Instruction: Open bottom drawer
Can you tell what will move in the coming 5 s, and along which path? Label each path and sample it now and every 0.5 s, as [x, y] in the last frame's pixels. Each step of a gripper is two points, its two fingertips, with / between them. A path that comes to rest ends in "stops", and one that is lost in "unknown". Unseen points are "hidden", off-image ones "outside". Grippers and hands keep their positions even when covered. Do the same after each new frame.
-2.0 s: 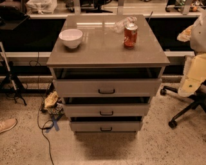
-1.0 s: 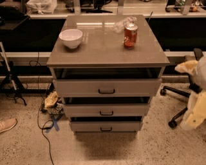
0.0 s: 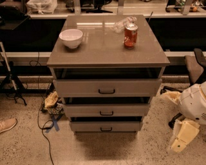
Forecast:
white gripper with yellow fingers: [161, 96]/[172, 151] [160, 99]/[169, 149] [156, 104]/[164, 146] [150, 110]/[158, 146] [148, 113]/[156, 148] [144, 115]/[152, 149] [140, 118]/[147, 149] [139, 119]/[145, 149] [135, 121]/[141, 149] [133, 122]/[140, 150] [130, 122]/[138, 150]

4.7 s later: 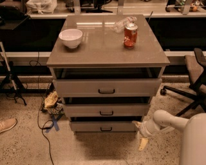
gray drawer with black handle: [106, 124] [106, 124] [106, 124] [106, 124] [106, 124] [106, 125] [106, 125] [106, 126] [106, 131] stops
white gripper with yellow fingers: [132, 122]/[140, 150] [129, 122]/[137, 149] [126, 122]/[135, 149] [125, 121]/[133, 147] [125, 118]/[131, 143] [125, 119]/[129, 141] [125, 120]/[128, 138] [126, 123]/[127, 135] [127, 131]/[128, 140] [128, 132]/[129, 141] [128, 133]/[129, 141]

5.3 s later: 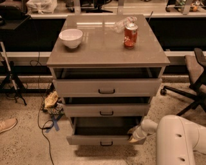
gray drawer with black handle: [106, 131] [106, 131] [106, 131] [106, 131] [106, 131] [106, 131] [106, 131] [106, 132] [106, 136] stops
white gripper with yellow fingers: [128, 132]/[129, 141] [128, 130]/[129, 142] [128, 126]/[131, 147] [128, 123]/[132, 151] [126, 123]/[132, 151] [127, 126]/[133, 153] [128, 131]/[132, 154] [128, 135]/[130, 151] [129, 142]/[130, 151] stops

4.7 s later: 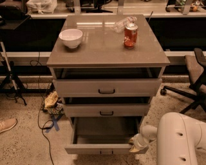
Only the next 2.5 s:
white gripper with yellow fingers: [129, 142]/[130, 151] [129, 143]/[130, 152] [130, 144]/[131, 154] [131, 144]/[132, 156] [131, 141]/[134, 160] [132, 138]/[137, 164]

